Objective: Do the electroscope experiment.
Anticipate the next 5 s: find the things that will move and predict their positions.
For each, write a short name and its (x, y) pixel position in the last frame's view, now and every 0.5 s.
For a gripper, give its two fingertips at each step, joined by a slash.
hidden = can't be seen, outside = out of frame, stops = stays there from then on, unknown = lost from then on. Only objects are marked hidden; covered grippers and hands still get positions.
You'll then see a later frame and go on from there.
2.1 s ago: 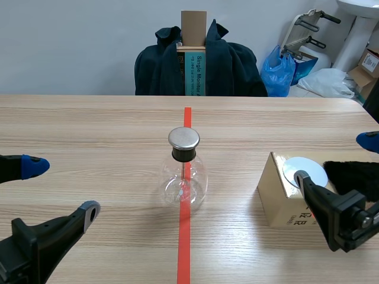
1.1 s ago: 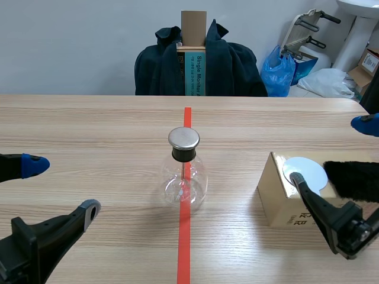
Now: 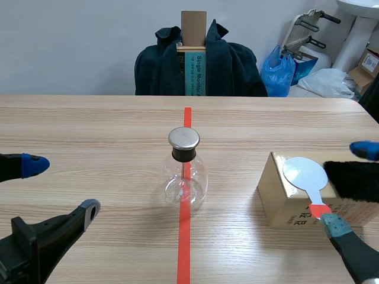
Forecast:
white plastic paddle with red tape: (309, 184) (309, 184) (309, 184) (309, 184) (309, 184) (309, 184) (312, 155) (317, 119) hidden hidden hidden
robot's left gripper: (46, 167)/(92, 201) (46, 168)/(92, 202) (46, 169)/(92, 204) (46, 169)/(92, 204) (46, 169)/(92, 204) (46, 169)/(92, 204) (46, 169)/(92, 204) (46, 168)/(92, 203) (58, 186)/(76, 201) (58, 194)/(58, 194) (47, 189)/(47, 189)
robot's right gripper: (325, 217)/(356, 151) (330, 272)/(349, 219) (305, 236)/(327, 194) (310, 226)/(334, 184) (306, 224)/(329, 183) (310, 221)/(330, 186) (319, 205)/(319, 205) (326, 162)/(327, 161) (378, 38)/outside outside outside

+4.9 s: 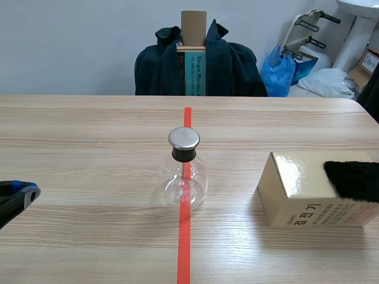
white plastic paddle with red tape: hidden hidden hidden hidden (232, 56) (209, 89) (201, 116) (188, 130) (198, 126) (223, 117) (229, 115)
robot's left gripper: (35, 189)/(35, 189) (93, 184)/(93, 184) (137, 186)/(137, 186) (151, 183)/(151, 183) stops
robot's right gripper: outside outside outside outside (281, 38)/(282, 37) (227, 102)/(227, 101) (220, 129)/(220, 128) (211, 145)/(211, 144) (211, 147)/(211, 147) (243, 129)/(243, 128) (241, 130)/(241, 129)

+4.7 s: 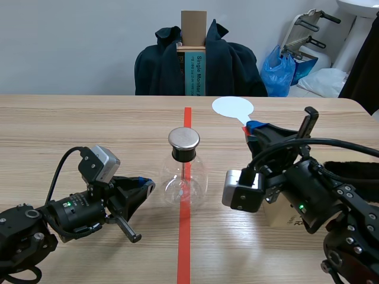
white plastic paddle with red tape: (236, 112) (225, 116) (214, 120) (203, 124) (237, 102) (255, 83) hidden hidden (378, 125) (378, 163) (373, 191)
robot's left gripper: (151, 184)/(151, 184) (151, 184)/(151, 184) (151, 184)/(151, 184) (151, 184)/(151, 184) (151, 184)/(151, 184) (151, 184)/(151, 184) (119, 177)/(119, 177) (101, 169)/(104, 173) (58, 148)/(88, 212) (33, 157)/(63, 221) (33, 164)/(62, 229)
robot's right gripper: (249, 127)/(249, 126) (225, 137)/(225, 136) (212, 146)/(212, 145) (223, 139)/(223, 138) (249, 124)/(249, 123) (302, 36)/(302, 35) outside outside outside outside outside

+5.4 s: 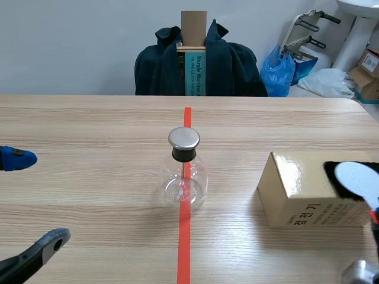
white plastic paddle with red tape: (363, 188) (378, 186) (375, 187) (360, 189) (354, 191) (359, 191) (371, 189) hidden hidden hidden hidden
robot's left gripper: (30, 162)/(61, 226) (31, 168)/(62, 231) (31, 167)/(62, 231) (31, 167)/(62, 230) (31, 167)/(62, 231) (31, 167)/(62, 231) (31, 167)/(62, 230) (31, 167)/(62, 230) (31, 168)/(62, 231) (47, 197)/(47, 197) (99, 198)/(99, 198)
robot's right gripper: (378, 213)/outside outside outside (363, 218)/(363, 217) (369, 219)/(370, 218) (375, 217)/(376, 217) outside outside outside outside outside

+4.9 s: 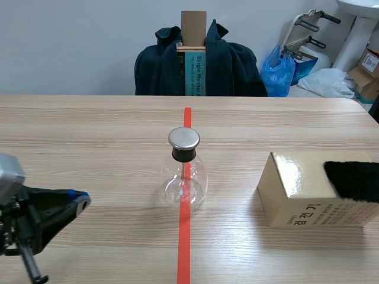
white plastic paddle with red tape: hidden hidden hidden (248, 29) (229, 82) (210, 114) (189, 123) (189, 127) (210, 118) (211, 119) (196, 125)
robot's left gripper: (86, 198)/(86, 198) (130, 189)/(130, 189) (146, 189)/(146, 189) stops
robot's right gripper: outside outside outside (275, 22)/(276, 20) (238, 101)/(239, 100) (229, 127)/(229, 126) (206, 139)/(207, 138) (204, 151)/(204, 150) (232, 131)/(232, 130) (229, 133)/(229, 132) (208, 146)/(208, 145)

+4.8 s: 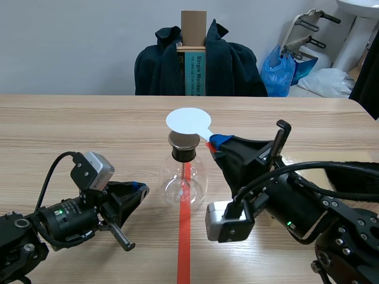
white plastic paddle with red tape: (193, 127) (200, 123) (208, 120) (220, 119) (208, 127) (195, 134) stops
robot's right gripper: (212, 143)/(212, 142) (205, 148)/(206, 147) (221, 137)/(221, 136) (243, 128)/(243, 127) (225, 141)/(225, 141) (214, 149)/(214, 149) stops

